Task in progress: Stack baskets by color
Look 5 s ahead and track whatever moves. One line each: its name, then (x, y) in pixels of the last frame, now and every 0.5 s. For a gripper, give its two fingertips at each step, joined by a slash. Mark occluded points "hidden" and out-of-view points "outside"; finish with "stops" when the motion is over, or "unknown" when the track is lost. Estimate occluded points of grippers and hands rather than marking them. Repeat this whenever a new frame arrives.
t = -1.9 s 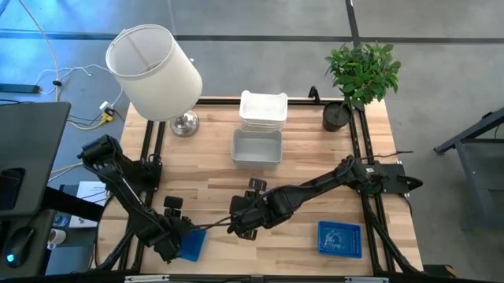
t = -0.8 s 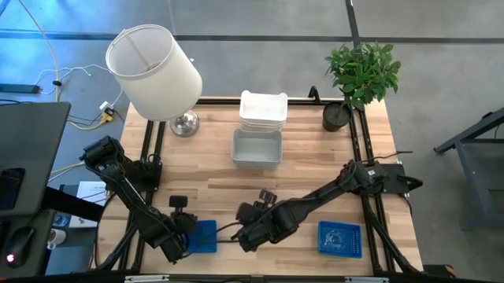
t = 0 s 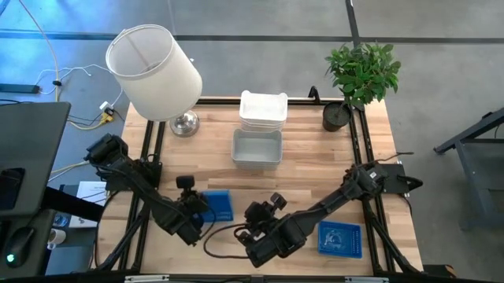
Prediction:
solid blue basket: (211, 207) (218, 204) (223, 202) (229, 201) (234, 199) (240, 198) (250, 198) (254, 199) (255, 197) (257, 195) (265, 186)
robot's left gripper: (200, 193)/(200, 193) (209, 190)/(209, 190) (214, 188)/(214, 188) (216, 188)/(216, 188) (220, 185)/(220, 188) (222, 188)/(223, 196) (220, 191)/(220, 199) (217, 194)/(217, 202) (217, 195)/(216, 203) (216, 196)/(215, 204) (219, 187)/(218, 195)
robot's right gripper: (246, 212)/(252, 205) (236, 204)/(242, 197) (238, 197)/(243, 191) (244, 191)/(245, 190) (245, 187)/(245, 187) (251, 184)/(252, 184) (261, 184)/(261, 184) (263, 184)/(263, 184) (263, 184)/(263, 184) (263, 182)/(263, 182) (266, 173)/(266, 173)

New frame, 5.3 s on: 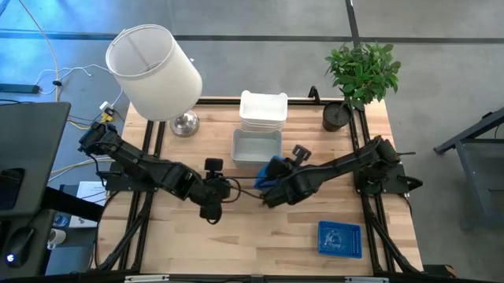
solid blue basket: (274, 178) (278, 181) (274, 189) (265, 188) (256, 187) (261, 190) (287, 199) (312, 208) (324, 218) (332, 227) (340, 237)
robot's left gripper: (224, 187)/(224, 195) (234, 188)/(233, 196) (239, 197)/(237, 206) (239, 211)/(236, 219) (232, 228)/(227, 235) (220, 215)/(215, 222) (215, 195)/(212, 204) stops
robot's right gripper: (285, 164)/(285, 164) (292, 166)/(292, 166) (285, 172)/(285, 172) (255, 173)/(255, 173) (251, 172)/(251, 172) (272, 169)/(272, 169) (311, 181)/(311, 181) (328, 193)/(328, 193) (339, 212)/(339, 212) (351, 219)/(351, 219) (359, 220)/(359, 220)

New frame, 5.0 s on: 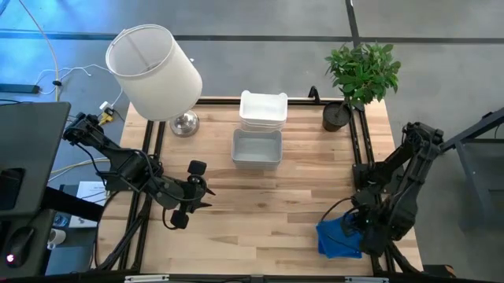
solid blue basket: (340, 237) (337, 237) (335, 237) (336, 237) (327, 239) (322, 239) (318, 238) stops
perforated blue basket: (339, 239) (338, 239) (337, 239) (336, 238) (327, 239) (322, 239) (318, 239) stops
robot's right gripper: (359, 220)/(359, 220) (354, 222)/(354, 222) (353, 223)/(353, 223) (357, 223)/(357, 223) (345, 227)/(345, 227) (336, 224)/(336, 224) (332, 225)/(332, 225) (335, 228)/(335, 228) (336, 227)/(342, 225) (326, 229)/(332, 226) (311, 238)/(316, 235)

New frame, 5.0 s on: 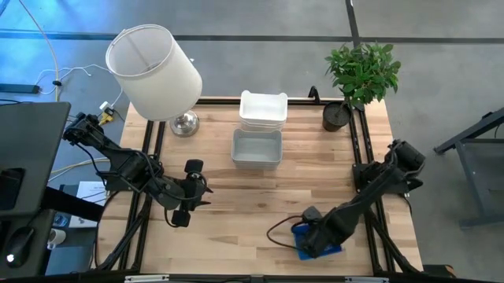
solid blue basket: (317, 241) (311, 235) (303, 228) (287, 217) (281, 211) (279, 209) (279, 208) (277, 207) (273, 205) (268, 204) (262, 204)
perforated blue basket: (317, 241) (311, 235) (303, 229) (287, 217) (281, 212) (279, 209) (279, 208) (277, 207) (273, 205) (268, 204) (262, 204)
robot's left gripper: (213, 193)/(211, 202) (204, 186)/(202, 195) (195, 175)/(194, 184) stops
robot's right gripper: (311, 238)/(316, 235) (297, 234)/(301, 230) (286, 223)/(290, 219) (271, 207)/(276, 204) (264, 197)/(268, 194) (271, 200)/(275, 196) (297, 198)/(302, 195) (307, 214)/(312, 211) (299, 214)/(305, 212) (292, 202)/(298, 200) (280, 197)/(285, 194)

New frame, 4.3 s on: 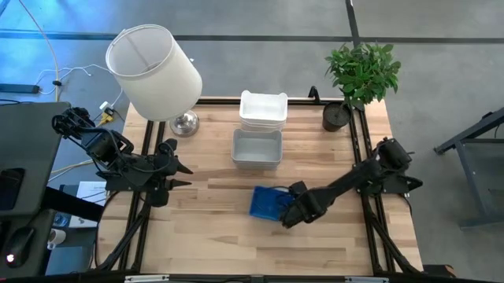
solid blue basket: (271, 204) (265, 204) (259, 203) (254, 203) stops
perforated blue basket: (271, 204) (265, 204) (259, 203) (254, 203) stops
robot's left gripper: (193, 174)/(192, 183) (193, 174)/(192, 183) (193, 174)/(192, 183) (192, 176)/(191, 185) (194, 179)/(193, 188) (197, 182)/(195, 191) (197, 188)/(194, 196) (197, 190)/(194, 197) (194, 188)/(191, 196) (192, 193)/(188, 200) (194, 184)/(192, 192)
robot's right gripper: (295, 207)/(301, 205) (285, 196)/(290, 194) (280, 203)/(285, 201) (276, 207)/(281, 205) (276, 207)/(281, 204) (271, 196)/(274, 191) (281, 171)/(283, 164) (300, 156)/(302, 150) (316, 154)/(317, 149) (324, 159)/(324, 154) (318, 169)/(318, 163)

